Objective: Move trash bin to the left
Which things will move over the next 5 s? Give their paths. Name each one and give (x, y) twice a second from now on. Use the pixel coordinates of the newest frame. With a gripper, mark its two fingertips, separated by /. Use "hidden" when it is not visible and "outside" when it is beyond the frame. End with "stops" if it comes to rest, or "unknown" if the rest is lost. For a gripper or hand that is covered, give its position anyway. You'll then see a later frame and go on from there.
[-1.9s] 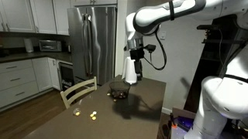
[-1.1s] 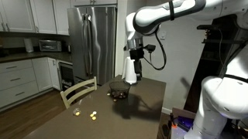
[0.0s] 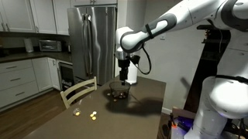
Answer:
black wire mesh trash bin: (120, 90) (120, 90) (120, 90) (120, 90) (120, 90) (120, 90) (120, 91) (120, 91) (116, 89) (112, 89) (106, 93)
gripper: (126, 80)/(124, 85) (124, 77)/(122, 82) (121, 79)/(120, 84) (121, 81)/(120, 86) (122, 87)/(121, 92) (121, 91)/(120, 95) (120, 94)/(119, 96) (119, 94)/(119, 94) (117, 89)/(117, 89) (113, 91)/(113, 91) (109, 96)/(109, 96)

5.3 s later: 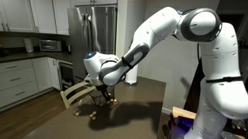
black wire mesh trash bin: (102, 96) (98, 103) (95, 106) (94, 109) (91, 114) (89, 124) (86, 133) (82, 127) (82, 125) (83, 126) (82, 133)
gripper: (107, 98)/(107, 99) (106, 104)/(107, 105) (105, 108)/(106, 109) (104, 109)/(104, 109) (104, 112)/(104, 113) (104, 120)/(105, 121) (103, 130)/(104, 130) (100, 124)/(101, 125) (100, 119)/(101, 119) (101, 122)/(102, 122) (101, 130)/(102, 130)

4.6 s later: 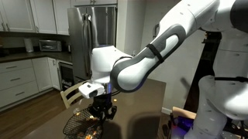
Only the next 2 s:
black wire mesh trash bin: (84, 127) (82, 134) (81, 135) stops
gripper: (102, 123)/(103, 123) (100, 131)/(102, 131) (94, 127)/(105, 128) (88, 117)/(104, 120) (82, 111)/(96, 117)

